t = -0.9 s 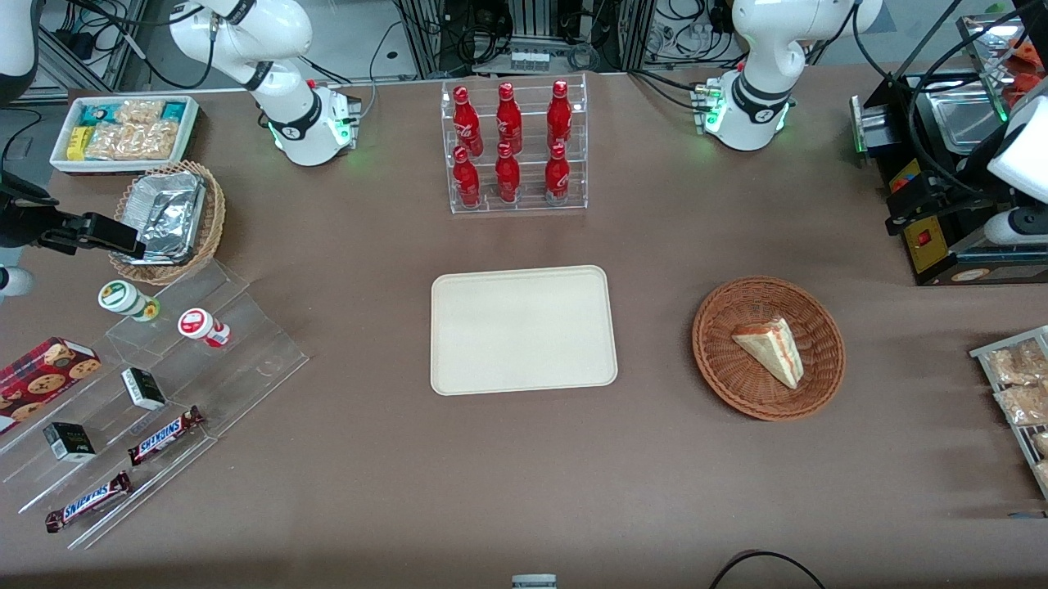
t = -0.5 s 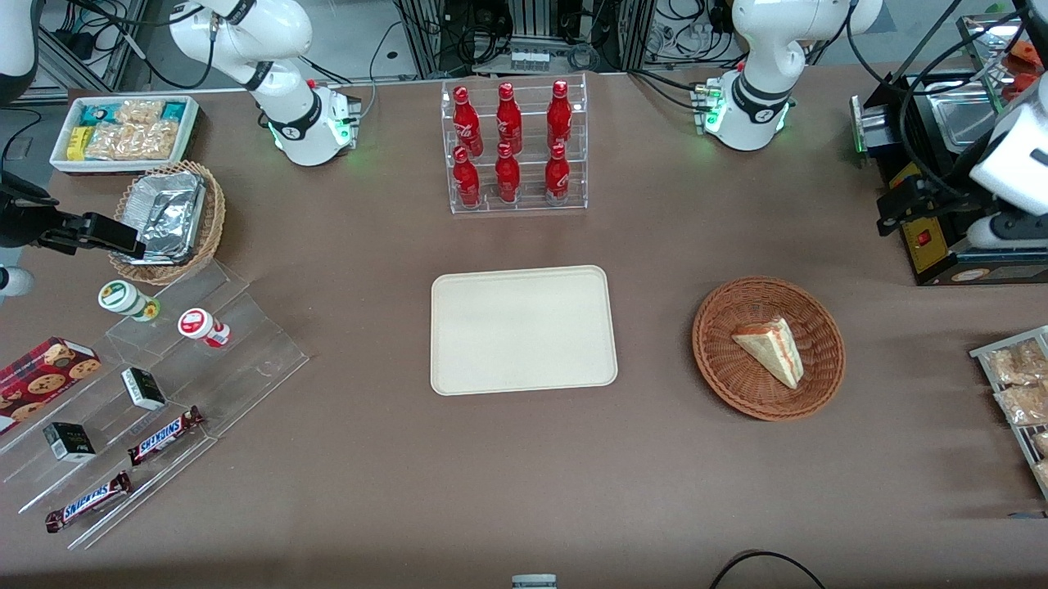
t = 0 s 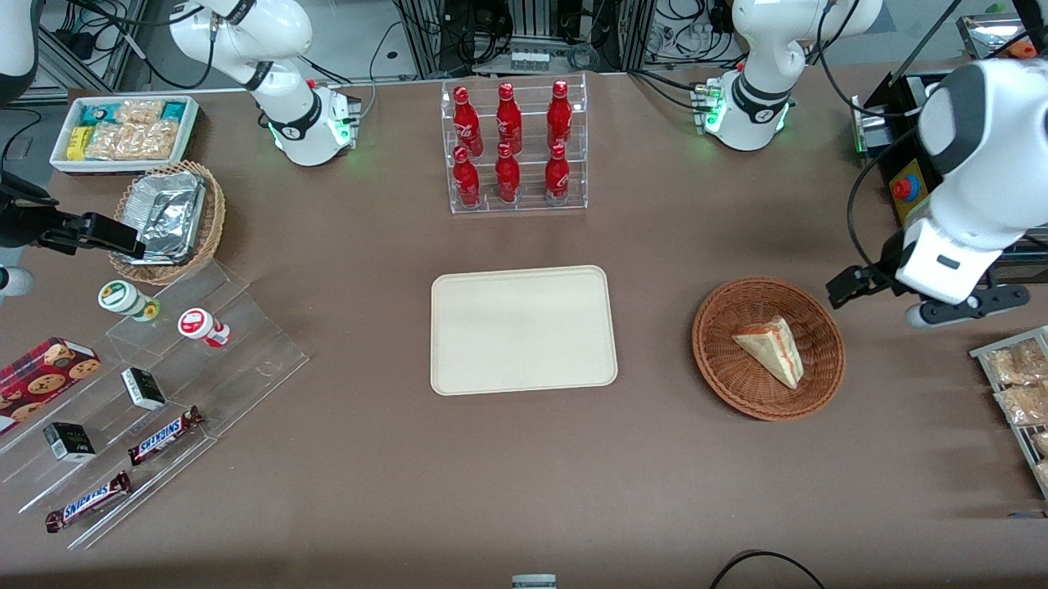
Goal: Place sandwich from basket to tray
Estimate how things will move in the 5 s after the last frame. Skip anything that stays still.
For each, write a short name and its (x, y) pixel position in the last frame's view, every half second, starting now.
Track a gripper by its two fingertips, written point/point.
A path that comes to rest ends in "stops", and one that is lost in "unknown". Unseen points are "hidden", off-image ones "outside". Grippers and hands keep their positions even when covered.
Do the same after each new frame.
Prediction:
triangular sandwich: (773, 349) (773, 349) (773, 349) (773, 349) (774, 351) (774, 357) (757, 358) (639, 337) (552, 328) (527, 325) (522, 324)
gripper: (836, 301)/(892, 289) (789, 327)/(828, 302) (773, 336)/(808, 312) (763, 340)/(796, 316) (764, 338)/(784, 323) (776, 342)/(785, 336) (763, 336)/(771, 332) (626, 304)/(634, 302) (544, 301)/(551, 300) (519, 303)/(526, 302) (522, 304)/(529, 304)

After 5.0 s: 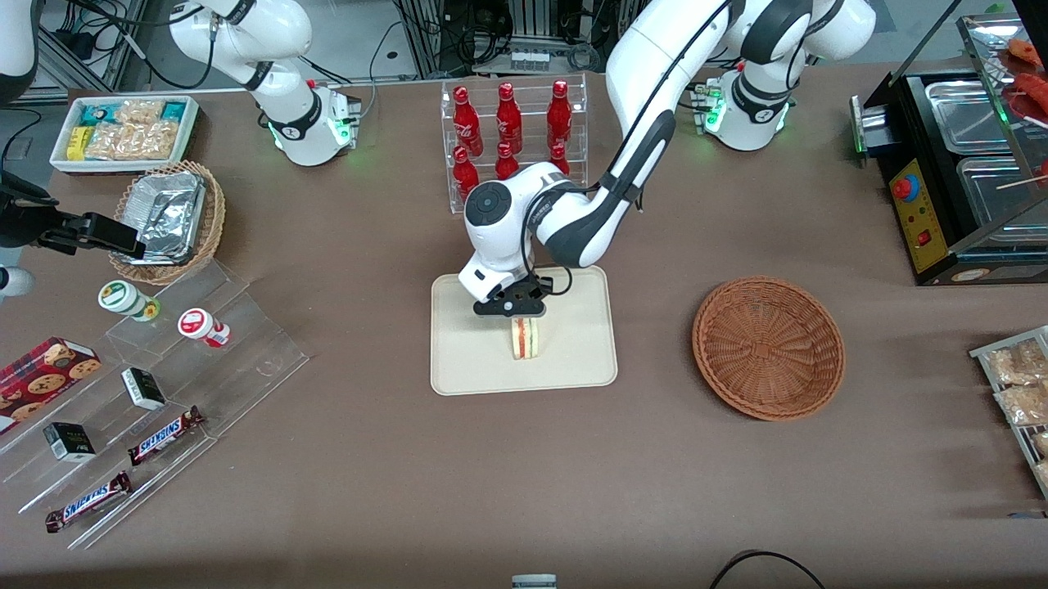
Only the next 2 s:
gripper: (522, 304)/(529, 304) (504, 309)/(538, 308) (552, 306)/(607, 294) (684, 296)/(745, 278) (810, 277)/(876, 267)

